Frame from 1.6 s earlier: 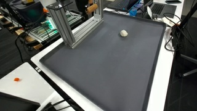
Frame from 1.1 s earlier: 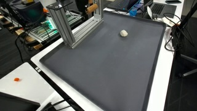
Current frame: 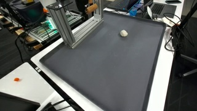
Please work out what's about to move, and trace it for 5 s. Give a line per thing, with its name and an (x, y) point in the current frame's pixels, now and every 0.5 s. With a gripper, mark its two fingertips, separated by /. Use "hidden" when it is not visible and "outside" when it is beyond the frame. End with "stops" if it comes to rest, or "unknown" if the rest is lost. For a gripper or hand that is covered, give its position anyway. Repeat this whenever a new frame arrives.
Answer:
wooden dough roller: (91, 6) (93, 3) (101, 2) (110, 1) (115, 1) (121, 2) (124, 9) (127, 17) (127, 22) (125, 25) (122, 26)
black robot gripper: outside outside outside outside outside outside outside (126, 5)/(128, 4) (126, 12)/(129, 10) (124, 15)/(127, 13) (121, 17)/(124, 15)

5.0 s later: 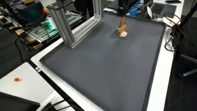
wooden dough roller: (122, 26) (122, 26) (125, 27) (126, 28) (126, 29) (126, 29) (125, 28) (123, 28) (121, 27) stops
black robot gripper: (121, 17)/(124, 15) (121, 17)/(125, 16) (124, 18)/(127, 17) (124, 19)/(127, 17) (125, 19)/(128, 18) (125, 19)/(128, 18) (123, 19)/(127, 17) (122, 19)/(125, 17) (120, 19)/(123, 17) (119, 19)/(122, 17) (121, 19)/(123, 17)

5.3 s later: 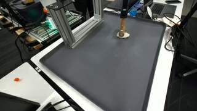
wooden dough roller: (123, 27) (123, 28) (124, 28) (126, 29) (128, 29) (129, 29) (127, 27) (124, 25) (123, 26) (122, 28) (124, 30)
black robot gripper: (123, 19)/(124, 16) (125, 19)/(124, 17) (126, 19)/(125, 17) (127, 20)/(125, 18) (129, 20)/(128, 18) (129, 20)/(129, 18) (126, 18)/(128, 16) (123, 16)/(126, 14) (122, 17)/(125, 15) (121, 18)/(125, 17) (123, 19)/(127, 19)

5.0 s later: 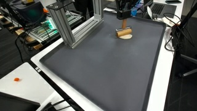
wooden dough roller: (124, 30) (126, 31) (126, 31) (124, 29) (122, 27) (121, 26) (121, 26) (122, 26) (122, 27) (122, 28) (125, 28)
black robot gripper: (123, 19)/(127, 19) (124, 21)/(128, 20) (124, 21)/(128, 20) (123, 19)/(127, 18) (122, 18)/(125, 16) (121, 17)/(124, 16) (121, 17)/(123, 16) (124, 16)/(124, 14) (124, 18)/(123, 16) (125, 19)/(122, 18) (127, 19)/(125, 17)

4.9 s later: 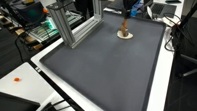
wooden dough roller: (124, 28) (127, 28) (131, 28) (132, 28) (134, 29) (133, 24) (132, 20) (129, 15) (120, 10) (111, 6) (105, 5)
black robot gripper: (127, 19)/(125, 17) (129, 19)/(127, 17) (131, 19)/(130, 17) (131, 20)/(131, 18) (132, 20)/(133, 18) (131, 14)/(133, 12) (130, 8)/(132, 7) (130, 4)/(131, 2) outside outside outside

